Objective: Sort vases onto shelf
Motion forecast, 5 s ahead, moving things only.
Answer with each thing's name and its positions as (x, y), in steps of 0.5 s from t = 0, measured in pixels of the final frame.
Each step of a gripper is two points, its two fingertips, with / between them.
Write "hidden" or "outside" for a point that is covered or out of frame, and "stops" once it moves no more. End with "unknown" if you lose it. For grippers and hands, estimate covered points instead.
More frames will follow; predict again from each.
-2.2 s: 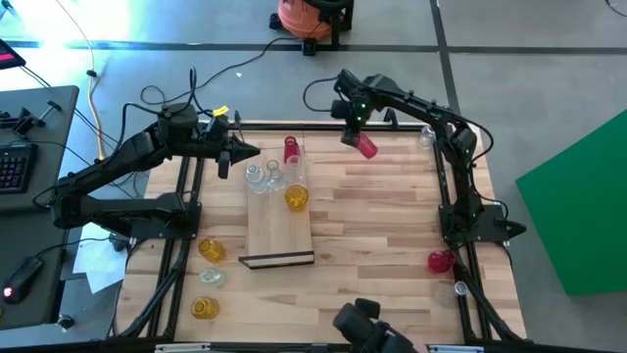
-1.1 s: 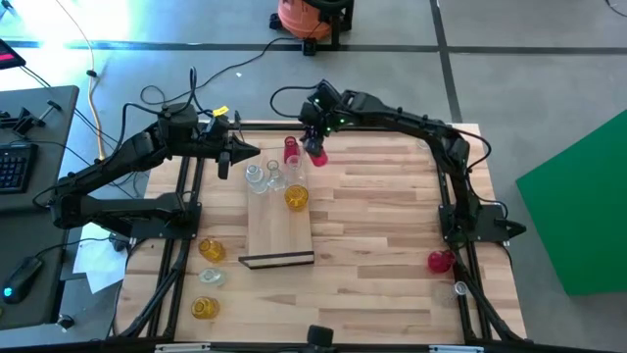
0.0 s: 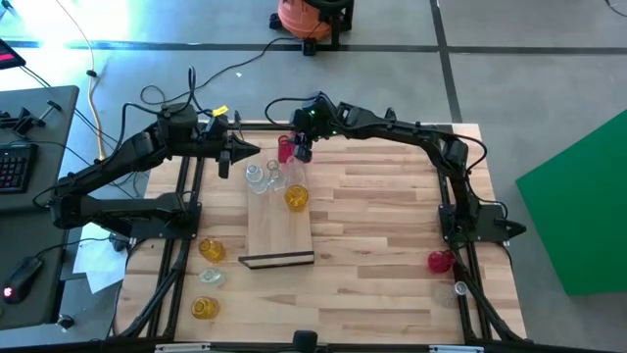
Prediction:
robot's right gripper: (287, 138)/(289, 132) (285, 139)/(287, 132) (282, 137)/(284, 130) (279, 145)/(281, 138) (280, 141)/(282, 133) (279, 134)/(281, 127) (280, 134)/(282, 126) (280, 135)/(283, 126) (281, 135)/(283, 127) (305, 126)/(308, 118) (325, 150)/(325, 150)

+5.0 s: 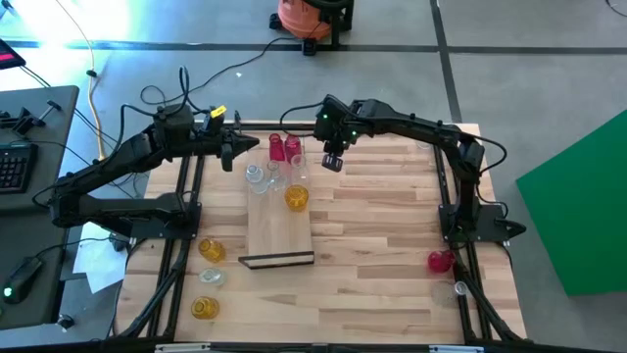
robot's left gripper: (259, 141)/(259, 141) (259, 140)/(259, 140) (259, 142)/(259, 142) (256, 144)/(256, 144) (256, 144)/(256, 144) (248, 147)/(248, 147) (228, 168)/(228, 168) (223, 181)/(223, 181) (220, 184)/(220, 184) stops
robot's right gripper: (325, 150)/(325, 150) (317, 166)/(317, 166) (307, 167)/(307, 167) (303, 168)/(303, 168) (302, 168)/(302, 168) (305, 176)/(305, 176) (325, 177)/(325, 177) (364, 207)/(364, 207) (374, 248)/(374, 248) (406, 295)/(406, 295) (415, 303)/(415, 303)

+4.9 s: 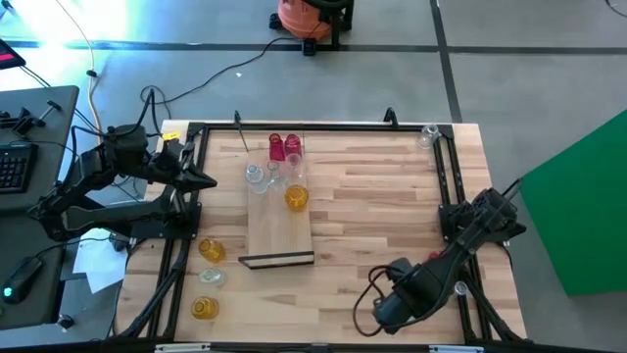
robot's left gripper: (217, 184)/(217, 184) (221, 182)/(221, 182) (235, 170)/(235, 170) (238, 168)/(238, 168) (237, 168)/(237, 168) (240, 160)/(240, 160) stops
robot's right gripper: (411, 304)/(411, 304) (446, 318)/(446, 318) (453, 302)/(453, 302) (457, 251)/(457, 251) (467, 259)/(467, 259) (472, 265)/(472, 265) (471, 267)/(471, 267) (434, 262)/(434, 262) (442, 250)/(442, 250) (467, 271)/(468, 269) (449, 308)/(458, 301)

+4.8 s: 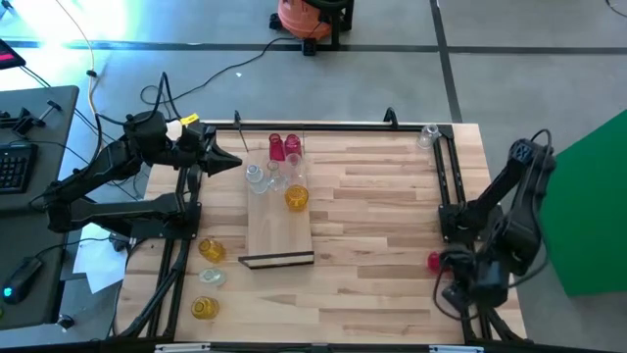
robot's left gripper: (242, 162)/(242, 162) (242, 162)/(242, 162) (242, 162)/(242, 162) (242, 163)/(242, 163) (242, 162)/(242, 163) (241, 162)/(241, 162) (237, 162)/(237, 162) (224, 161)/(224, 161) (214, 166)/(214, 166) (205, 168)/(205, 168) (197, 172)/(197, 172)
robot's right gripper: (457, 301)/(464, 294) (447, 304)/(456, 299) (452, 297)/(460, 292) (456, 295)/(464, 290) (450, 297)/(458, 292) (448, 305)/(456, 300) (453, 308)/(455, 307) (430, 304)/(430, 303) (405, 283)/(405, 283) (387, 242)/(387, 242) (369, 202)/(369, 202)

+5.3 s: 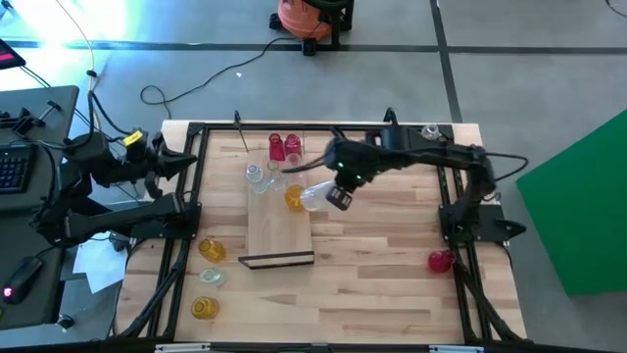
clear tapered vase: (319, 195) (295, 216) (290, 219) (291, 217) (291, 217) (292, 218) stops
robot's left gripper: (198, 158)/(198, 158) (206, 164)/(206, 164) (216, 188)/(216, 188) (236, 213)/(236, 213) (249, 214)/(249, 214) (256, 225)/(256, 225) (281, 237)/(281, 237) (287, 234)/(287, 234) (287, 233)/(287, 233) (285, 225)/(285, 225) (290, 232)/(290, 232)
robot's right gripper: (338, 184)/(338, 184) (317, 202)/(317, 202) (309, 205)/(309, 205) (308, 205)/(308, 205) (308, 202)/(308, 202) (309, 203)/(309, 203) (312, 208)/(312, 208) (313, 208)/(313, 208) (310, 212)/(310, 212) (310, 207)/(310, 207) (311, 212)/(311, 212)

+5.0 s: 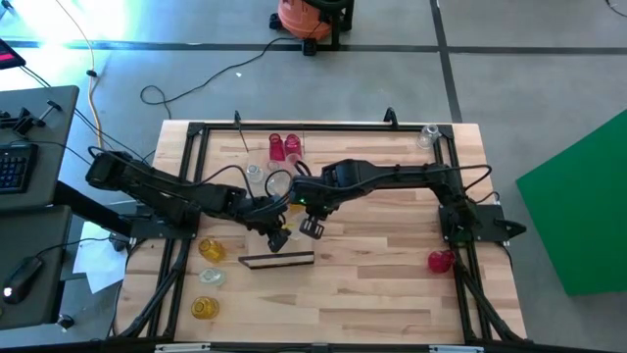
clear tapered vase: (293, 222) (290, 223) (288, 222) (287, 221) (286, 220) (279, 212) (268, 200) (271, 198) (276, 199) (280, 202) (285, 204)
robot's left gripper: (290, 232)/(290, 232) (291, 232)/(291, 232) (291, 231)/(291, 231) (291, 232)/(291, 232) (290, 232)/(290, 232) (289, 236)/(289, 237) (269, 224)/(269, 224) (261, 191)/(261, 191) (275, 196)/(275, 196) (282, 206)/(282, 207) (284, 210)/(284, 210)
robot's right gripper: (311, 212)/(311, 212) (308, 221)/(308, 221) (305, 222)/(306, 219) (300, 223)/(301, 220) (291, 219)/(292, 216) (295, 225)/(295, 222) (299, 222)/(299, 222) (307, 206)/(307, 206) (317, 186)/(317, 186) stops

